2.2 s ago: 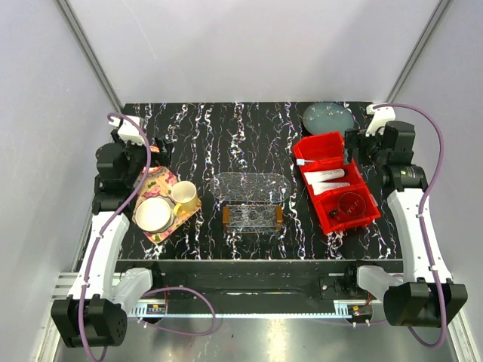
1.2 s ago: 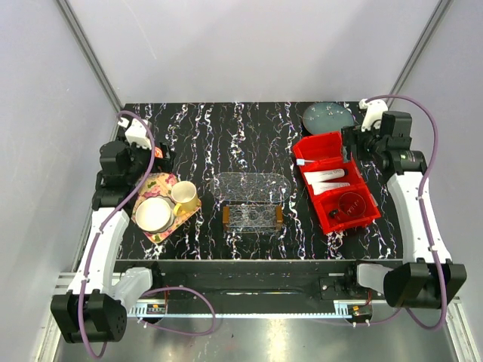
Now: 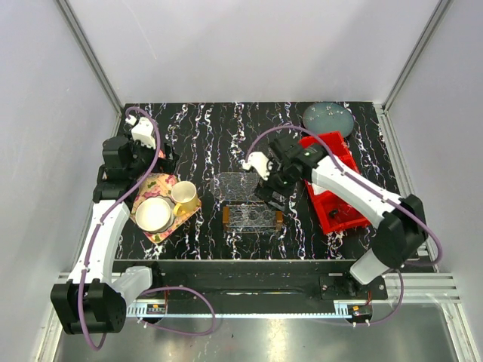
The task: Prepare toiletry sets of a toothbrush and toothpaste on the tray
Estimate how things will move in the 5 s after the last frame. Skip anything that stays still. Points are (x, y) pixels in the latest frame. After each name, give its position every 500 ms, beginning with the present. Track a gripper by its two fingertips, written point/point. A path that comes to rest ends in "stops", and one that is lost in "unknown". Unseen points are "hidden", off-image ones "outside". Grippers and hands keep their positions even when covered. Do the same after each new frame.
clear toothbrush holder with brown ends: (253, 218) (253, 218) (253, 218) (253, 218) (253, 217) (252, 215) (252, 211) (250, 206) (248, 203) (244, 194) (243, 186)
robot's right gripper: (271, 210)/(279, 187) (264, 222)/(268, 199) (262, 225)/(263, 201) (262, 226)/(263, 202) (262, 228)/(263, 205) (260, 225)/(262, 205) (261, 223)/(263, 202) (256, 214)/(257, 192) (254, 211)/(255, 190) (247, 201)/(250, 180) (244, 191)/(248, 170)

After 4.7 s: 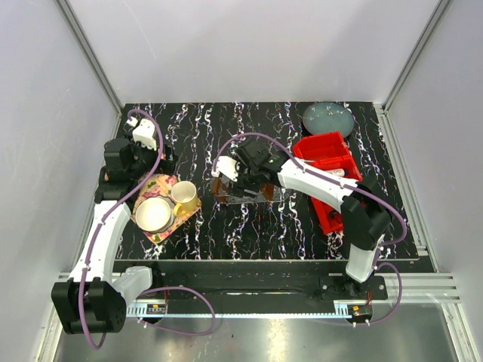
clear toothbrush holder with brown ends: (242, 189) (244, 183) (239, 182) stops
robot's right gripper: (245, 197)/(249, 176) (244, 189)/(248, 169) (241, 188)/(244, 168) stops

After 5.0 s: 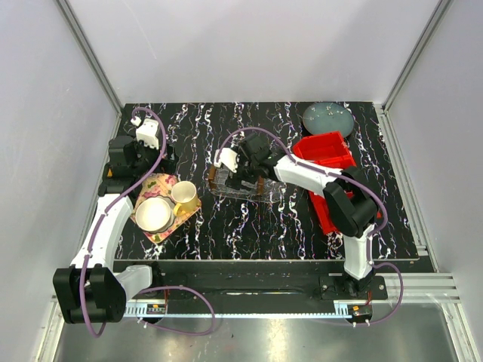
robot's right gripper: (240, 189)/(245, 166) (242, 174)/(251, 152) (270, 154)/(276, 147) (269, 163)/(275, 158) (266, 166)/(270, 161) (264, 167)/(269, 163) (265, 169)/(268, 165) (264, 171)/(267, 167) (264, 171)/(267, 168) (263, 172)/(266, 169) (267, 169)/(273, 164)

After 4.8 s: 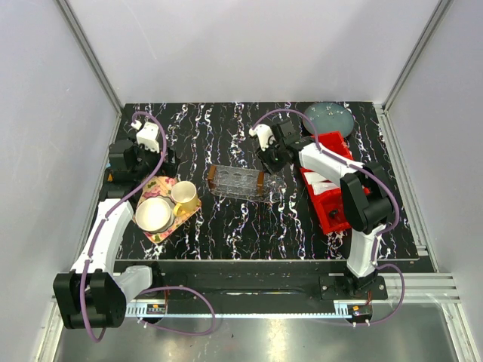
red mug: (349, 207) (349, 207) (349, 207) (349, 207) (349, 207) (349, 207) (348, 207) (350, 202) (353, 195) (329, 182) (304, 178)
robot's left gripper: (155, 153)/(179, 160) (155, 153)/(179, 161) (156, 154)/(180, 162) (157, 154)/(181, 162) (158, 155)/(182, 163) (158, 155)/(182, 164) (158, 157)/(182, 165) (158, 157)/(182, 165) (160, 158)/(183, 167) (164, 155)/(187, 165) (164, 155)/(186, 165)
robot's right gripper: (264, 171)/(269, 167) (280, 161)/(288, 154) (322, 175)/(336, 167) (353, 198)/(369, 191) (358, 203)/(371, 197) (353, 204)/(364, 199) (353, 205)/(358, 203) (355, 205)/(357, 204) (361, 191)/(363, 190) (338, 168)/(339, 167) (301, 168)/(301, 166)

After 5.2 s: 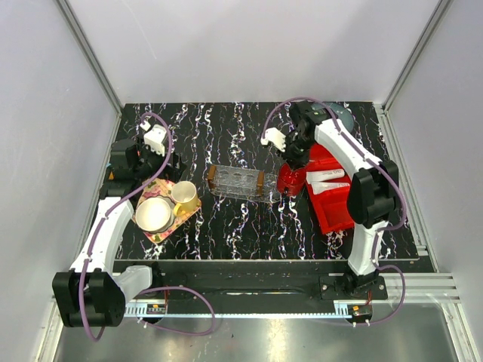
red mug: (291, 179) (284, 182) (281, 183) stops
robot's right gripper: (292, 170)/(293, 168) (284, 172)/(284, 170) (282, 174)/(282, 173) (281, 175)/(281, 173) (280, 175)/(280, 172) (279, 175)/(281, 165) (287, 170)/(296, 155) (288, 181)/(302, 171) (286, 179)/(296, 173) (285, 181)/(293, 177) (288, 179)/(290, 178)

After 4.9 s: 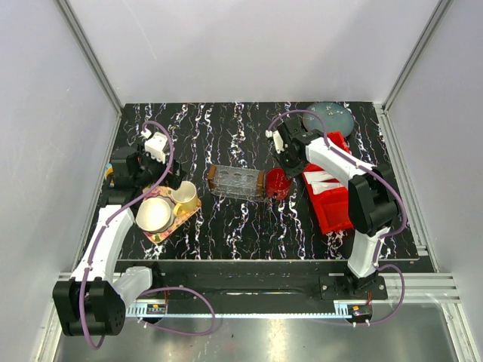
robot's right gripper: (288, 179)/(290, 178) (289, 177)/(290, 177) (286, 175)/(287, 174) (284, 175)/(285, 174) (283, 174)/(283, 173) (282, 174)/(283, 173) (282, 174)/(282, 172) (281, 173)/(282, 171) (281, 172)/(283, 168) (282, 174)/(286, 168) (290, 164)/(297, 154)

